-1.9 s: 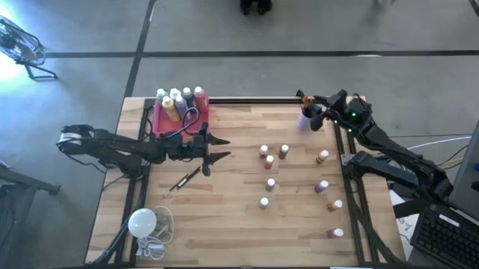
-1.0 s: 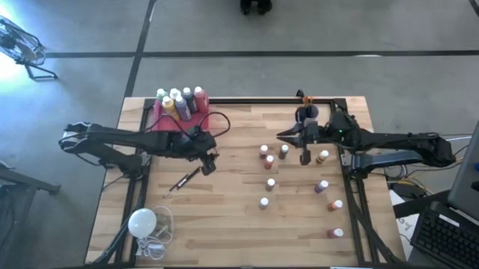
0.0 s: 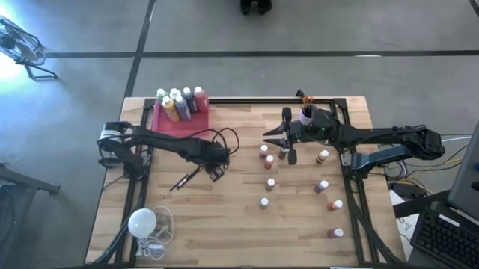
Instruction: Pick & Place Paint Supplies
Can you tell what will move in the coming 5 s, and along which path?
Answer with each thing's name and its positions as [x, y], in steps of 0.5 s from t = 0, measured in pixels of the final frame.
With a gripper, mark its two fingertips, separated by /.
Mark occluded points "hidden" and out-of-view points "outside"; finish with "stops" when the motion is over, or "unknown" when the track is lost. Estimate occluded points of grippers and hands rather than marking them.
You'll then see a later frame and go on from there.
slim dark paintbrush: [190, 179] [190, 179] [190, 179] [190, 179] [191, 177] [200, 173] [214, 166] [222, 155] [224, 155] [225, 161] [225, 162]
thin black paintbrush: [176, 185] [176, 185] [176, 185] [176, 185] [174, 183] [170, 176] [165, 172] stops
robot's left gripper: [208, 158]/[212, 164] [206, 157]/[210, 162] [205, 161]/[209, 166] [206, 162]/[209, 165] [208, 164]/[208, 164] [223, 169]/[223, 170] [228, 149]/[228, 149] [227, 148]/[227, 148] [225, 151]/[225, 151] [226, 158]/[226, 158] [226, 161]/[226, 161]
robot's right gripper: [264, 140]/[263, 136] [264, 139]/[264, 137] [264, 140]/[263, 136] [264, 140]/[263, 137] [264, 140]/[264, 137] [264, 141]/[263, 137] [264, 141]/[264, 138] [264, 144]/[263, 141] [251, 152]/[250, 146] [235, 159]/[233, 150] [228, 163]/[226, 156]

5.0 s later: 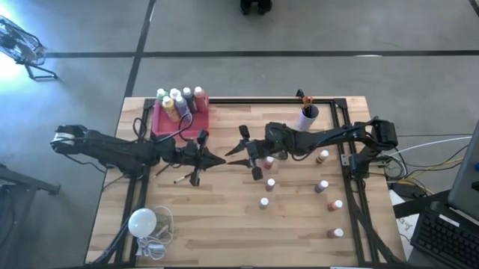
slim dark paintbrush: [225, 162] [225, 162] [225, 163] [226, 163] [230, 159] [250, 138] [278, 118] [292, 111] [305, 103] [308, 105] [308, 108]
robot's right gripper: [228, 163]/[226, 156] [227, 165]/[225, 161] [225, 165]/[225, 162] [225, 163]/[225, 163] [230, 159]/[230, 159] [249, 136]/[249, 136] [279, 112]/[279, 112] [298, 93]/[298, 93] [304, 91]/[304, 91] [305, 98]/[305, 98] [305, 106]/[305, 106]

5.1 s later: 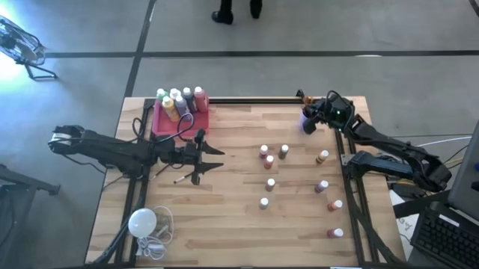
thin black paintbrush: [160, 172] [160, 172] [160, 172] [160, 172] [160, 172] [160, 172] [160, 172] [160, 172] [162, 173] [167, 175] [172, 177]
robot's left gripper: [225, 153]/[224, 163] [225, 153]/[224, 163] [225, 153]/[224, 163] [225, 153]/[224, 163] [218, 151]/[219, 159] [179, 147]/[184, 154] [162, 160]/[167, 167] [154, 155]/[160, 162] [155, 157]/[159, 163] [156, 164]/[160, 171] [159, 166]/[163, 172]
robot's right gripper: [305, 107]/[305, 107] [304, 108]/[305, 107] [303, 108]/[308, 104] [299, 97]/[303, 92] [283, 121]/[284, 117] [268, 127]/[269, 125] stops

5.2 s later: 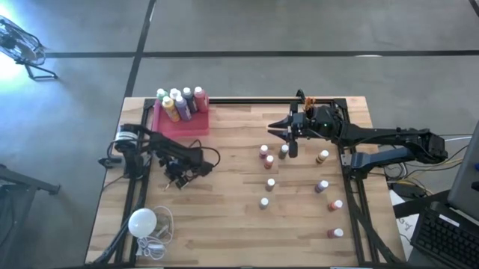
thin black paintbrush: [174, 178] [179, 184] hidden hidden hidden hidden hidden hidden [191, 191] stops
robot's left gripper: [161, 167]/[166, 174] [173, 167]/[178, 174] [177, 184]/[184, 189] [179, 192]/[186, 198] [179, 197]/[186, 203] [178, 198]/[185, 203] [179, 199]/[183, 203] [180, 199]/[183, 201] [179, 195]/[181, 197] [179, 196]/[181, 198] [177, 198]/[180, 201]

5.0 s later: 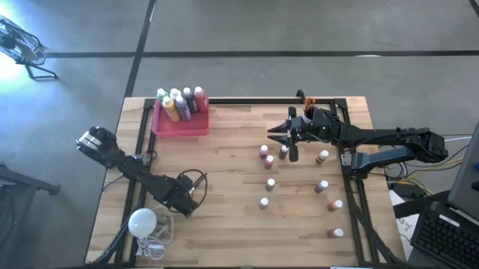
thin black paintbrush: [191, 191] [191, 190] [191, 190] [192, 181] [204, 169] [219, 154] [234, 143] [252, 145] [263, 145] stops
robot's left gripper: [177, 198]/[180, 201] [177, 199]/[180, 202] [180, 197]/[180, 197] [179, 192]/[179, 192] [192, 182]/[192, 182] [217, 169]/[217, 169] [231, 161]/[231, 161] [247, 161]/[247, 161] [257, 161]/[257, 161] stops
robot's right gripper: [268, 137]/[268, 132] [268, 137]/[268, 131] [268, 137]/[268, 132] [268, 136]/[268, 133] [266, 157]/[265, 153] [266, 150]/[266, 147] [263, 147]/[261, 145] [262, 152]/[260, 153] stops

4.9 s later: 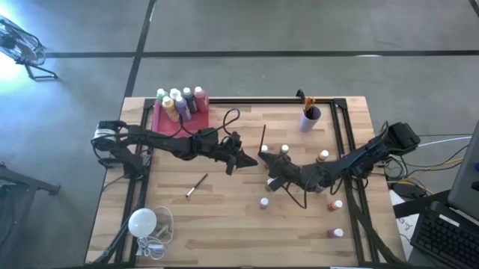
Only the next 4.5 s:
thin black paintbrush: [262, 142] [262, 142] [282, 132] [300, 122] [308, 114] [312, 108] [311, 106] [311, 107] [311, 109] [311, 111]
robot's left gripper: [258, 163]/[258, 163] [257, 164]/[257, 164] [252, 152]/[252, 159] [250, 143]/[251, 151] [250, 144]/[251, 151] [250, 150]/[251, 159] stops
robot's right gripper: [259, 154]/[259, 154] [259, 153]/[259, 153] [270, 139]/[270, 139] [301, 117]/[301, 117] [313, 107]/[313, 107] [309, 101]/[309, 101] [312, 95]/[312, 95] [309, 97]/[309, 97] [311, 102]/[311, 102] [310, 109]/[310, 109]

